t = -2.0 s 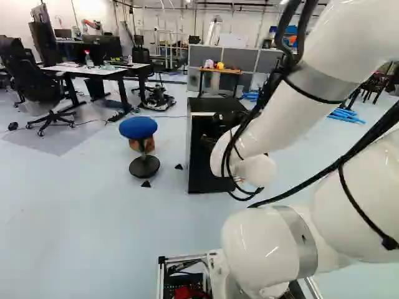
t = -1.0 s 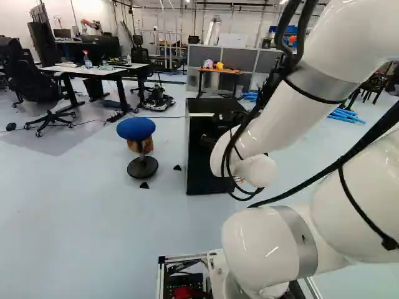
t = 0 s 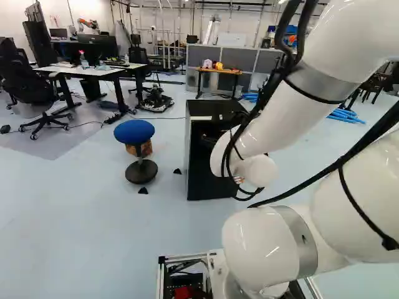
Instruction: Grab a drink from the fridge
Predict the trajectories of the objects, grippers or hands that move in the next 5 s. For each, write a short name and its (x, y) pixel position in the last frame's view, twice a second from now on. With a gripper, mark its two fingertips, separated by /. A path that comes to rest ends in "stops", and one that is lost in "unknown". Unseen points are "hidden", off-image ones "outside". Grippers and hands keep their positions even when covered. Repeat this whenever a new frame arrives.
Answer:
black mini fridge door: (220, 161) (222, 163) (224, 165) (227, 167) stops
robot's right gripper: (204, 135)/(231, 135) (204, 135)/(231, 135) (204, 135)/(231, 135) (204, 135)/(231, 135) (204, 135)/(231, 135) (203, 135)/(230, 135) (199, 132)/(226, 133) (196, 129)/(222, 131) (190, 132)/(217, 135) (181, 136)/(207, 137) (179, 131)/(205, 132)

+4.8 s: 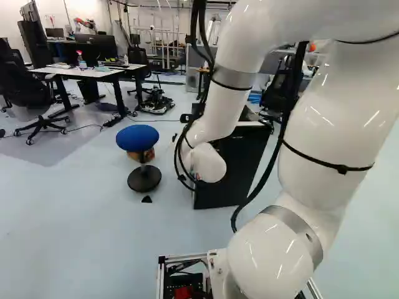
robot's right gripper: (179, 133)/(205, 134) (180, 128)/(206, 131) (187, 128)/(212, 132) (195, 132)/(218, 138) (194, 133)/(217, 139) (195, 130)/(216, 137) (197, 129)/(217, 137) (198, 129)/(219, 138) (200, 130)/(220, 139) stops

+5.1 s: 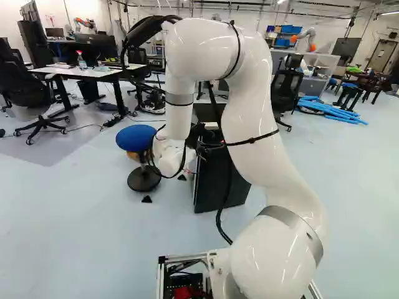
black mini fridge door: (228, 170) (229, 172) (229, 172) (230, 174) (231, 177) (234, 182) (239, 187) (244, 192) (250, 195) (256, 197) (261, 198)
robot's right gripper: (202, 131)/(223, 140) (203, 133)/(224, 143) (206, 134)/(227, 144) (209, 134)/(230, 145) (214, 138)/(235, 150) (220, 145)/(244, 158) (230, 152)/(255, 165) (242, 158)/(269, 173) (256, 164)/(284, 183) (269, 168)/(294, 192) (278, 170)/(296, 197)

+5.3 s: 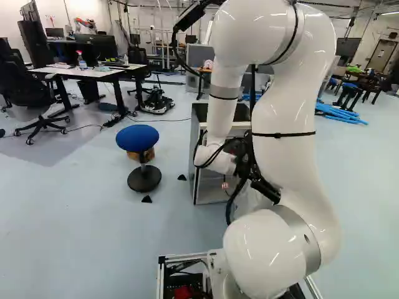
black mini fridge door: (264, 198) (270, 198) (276, 197) (281, 195) (287, 192) (291, 187) (294, 184) stops
robot's right gripper: (284, 171)/(297, 199) (293, 168)/(299, 196) (293, 165)/(293, 191) (293, 159)/(290, 184) (297, 155)/(291, 177) (305, 152)/(295, 173) (309, 152)/(297, 172) (307, 150)/(301, 173) (301, 143)/(306, 167) (295, 138)/(309, 160) (284, 134)/(302, 154)

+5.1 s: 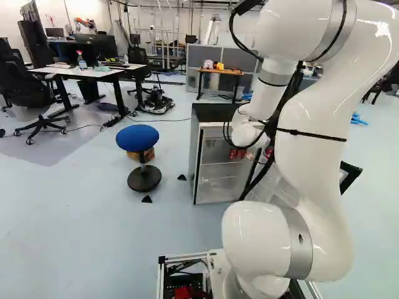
robot's right gripper: (281, 133)/(300, 152) (267, 134)/(289, 150) (250, 138)/(274, 151) (237, 136)/(262, 144) (235, 141)/(259, 148) (232, 145)/(255, 151) (226, 147)/(249, 152) (222, 149)/(244, 152) (219, 151)/(240, 153) stops

